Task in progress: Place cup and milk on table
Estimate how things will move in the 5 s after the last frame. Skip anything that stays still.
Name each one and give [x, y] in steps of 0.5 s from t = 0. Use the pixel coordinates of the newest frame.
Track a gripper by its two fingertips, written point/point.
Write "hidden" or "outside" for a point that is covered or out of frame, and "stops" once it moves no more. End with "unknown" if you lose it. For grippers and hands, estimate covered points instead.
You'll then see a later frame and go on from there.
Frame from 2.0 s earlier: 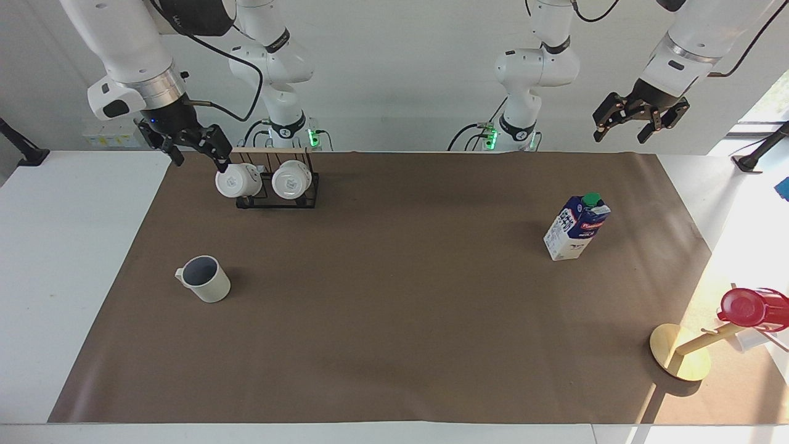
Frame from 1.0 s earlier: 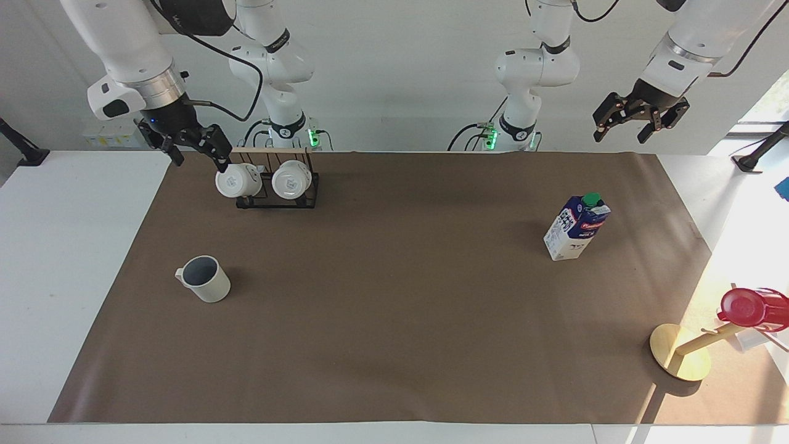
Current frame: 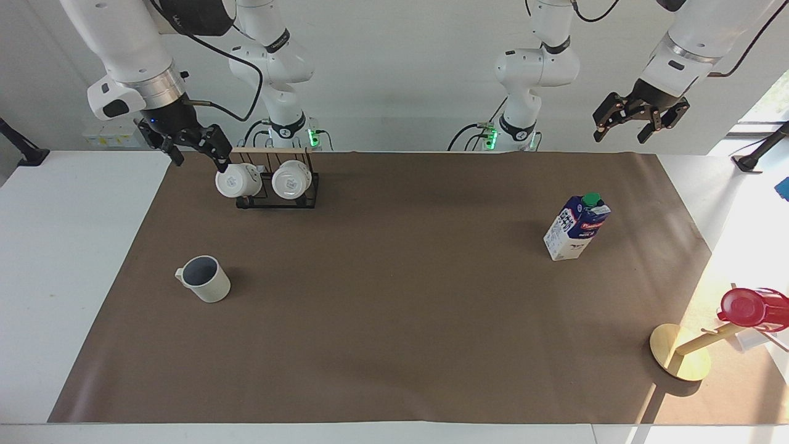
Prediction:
white mug with dark interior: [205, 279] [205, 279] [205, 279] [205, 279] [205, 279] [205, 279] [205, 279] [205, 280] [207, 282] [266, 274] [343, 252]
robot's right gripper: [181, 163]/[222, 170] [181, 163]/[222, 170] [182, 162]/[223, 168] [177, 176]/[218, 182] [173, 221]/[213, 225] [190, 255]/[228, 258] [199, 273]/[235, 276] [209, 280]/[234, 281] [220, 281]/[222, 281] [277, 271]/[279, 271] [360, 250]/[362, 250]

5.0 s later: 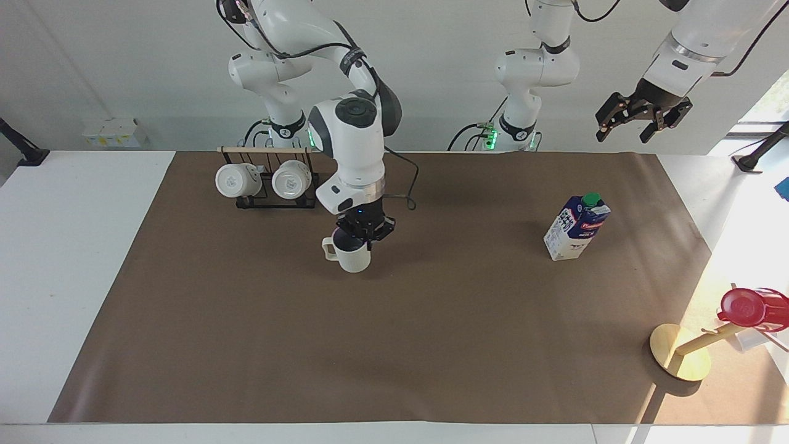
white mug with dark interior: [350, 250] [387, 244] [417, 239] [426, 238] stops
blue and white milk carton: [576, 227] [576, 227] [576, 227] [576, 227] [576, 227] [576, 227] [576, 227] [577, 227] [578, 227] [566, 228] [528, 231]
robot's left gripper: [602, 138]/[643, 139] [612, 134]/[653, 134] [610, 131]/[650, 130] [589, 164]/[626, 163] [572, 187]/[609, 187] [571, 196]/[609, 199] [568, 203]/[605, 207] [577, 208]/[607, 211] [579, 210]/[600, 212] [577, 213]/[595, 214] [528, 214]/[546, 214]
robot's right gripper: [366, 249]/[368, 249] [418, 245]/[420, 246] [443, 240]/[445, 240] [443, 238]/[445, 239] [436, 240]/[445, 241] [426, 229]/[462, 235] [363, 214]/[400, 224] [263, 182]/[302, 194] [185, 164]/[230, 173] [173, 148]/[219, 156] [183, 147]/[228, 154]

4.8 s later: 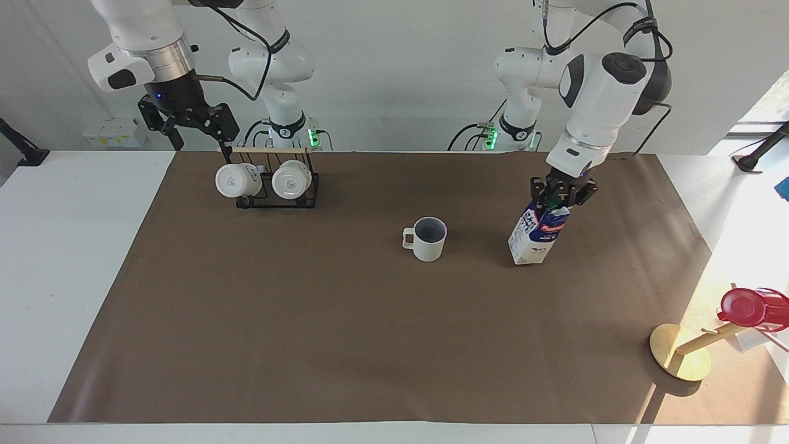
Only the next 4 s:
blue and white milk carton: [539, 231] [506, 231] [495, 234] stops
robot's left gripper: [541, 214]/[559, 214] [507, 215]/[524, 215] [495, 221]/[511, 220] [490, 220]/[515, 219] [491, 207]/[528, 205] [542, 177]/[584, 176] [584, 156]/[628, 156] [598, 151]/[643, 149] [598, 151]/[642, 149]

